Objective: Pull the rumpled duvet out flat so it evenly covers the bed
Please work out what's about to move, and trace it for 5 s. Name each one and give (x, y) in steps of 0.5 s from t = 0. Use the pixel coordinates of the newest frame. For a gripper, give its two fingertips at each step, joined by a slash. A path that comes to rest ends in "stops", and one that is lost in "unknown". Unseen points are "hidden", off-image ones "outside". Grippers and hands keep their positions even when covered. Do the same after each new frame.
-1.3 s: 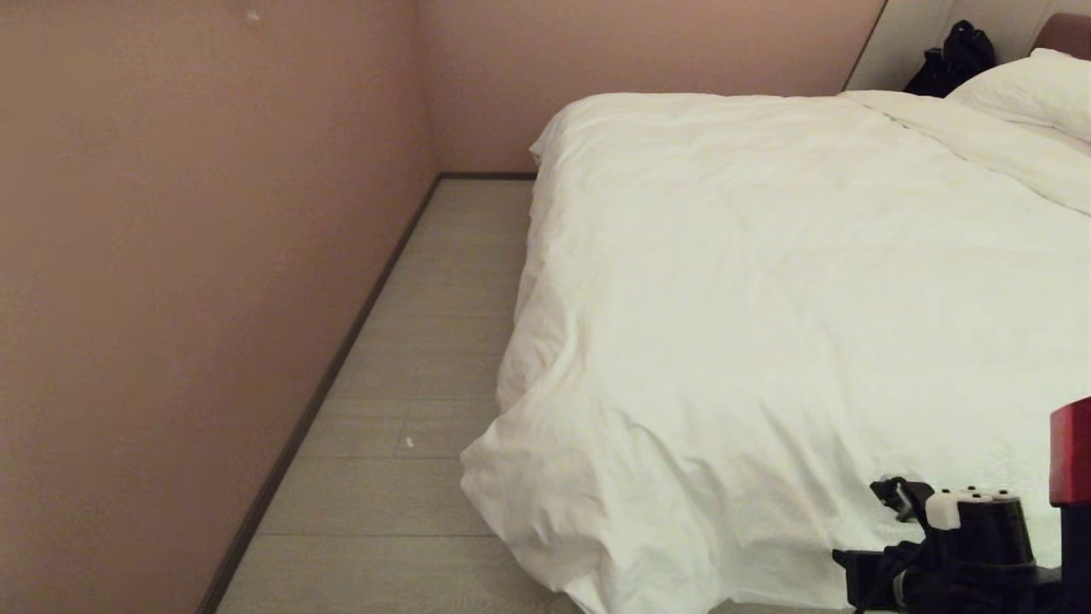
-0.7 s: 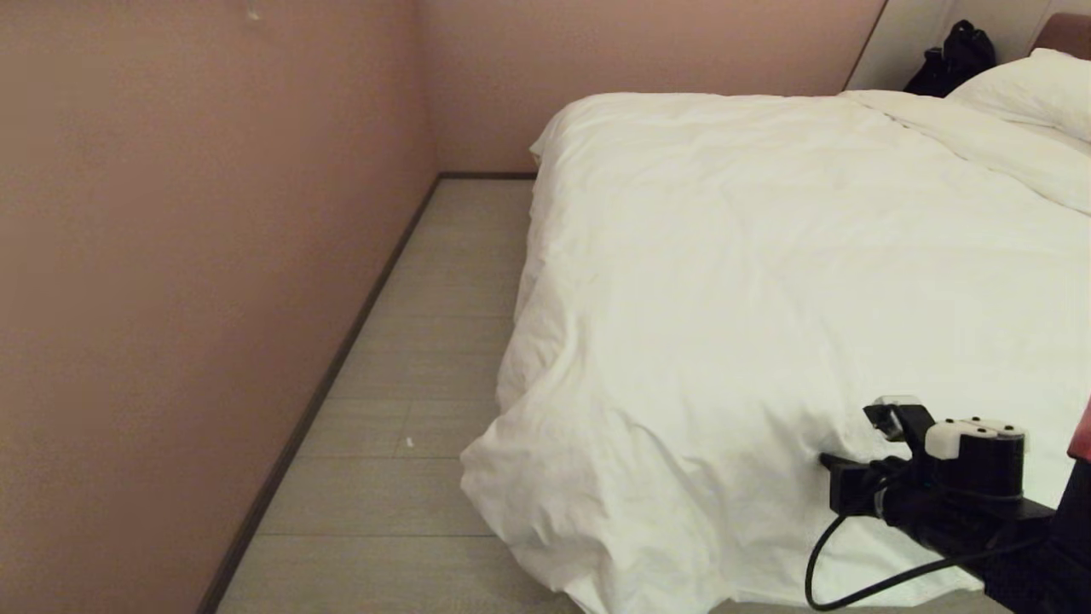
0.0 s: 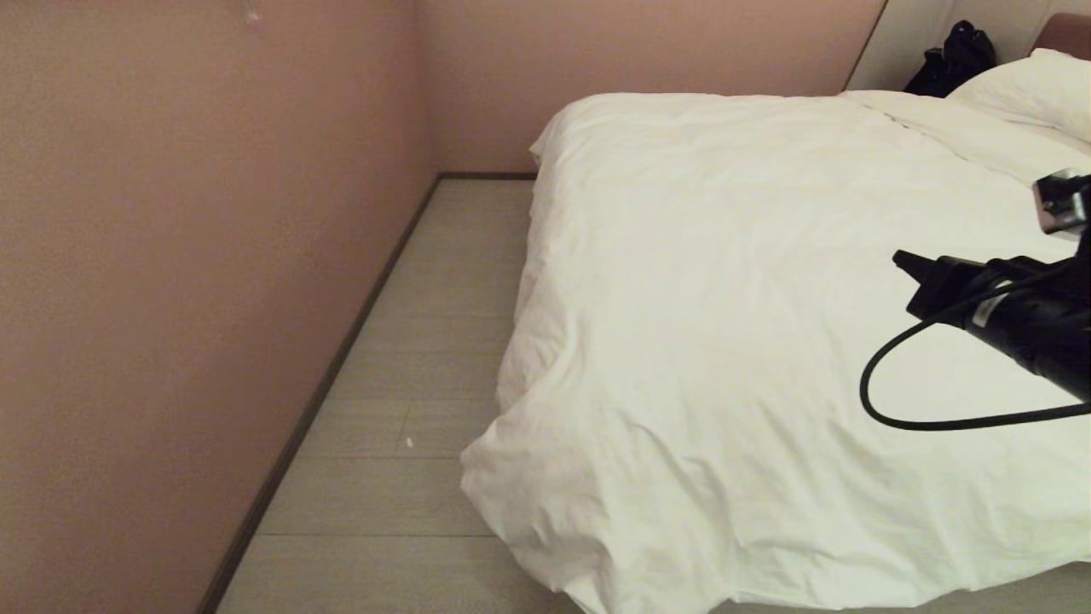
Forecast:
robot's right gripper: (896, 262)/(897, 262) (1054, 262)/(1054, 262) outside outside outside outside outside stops

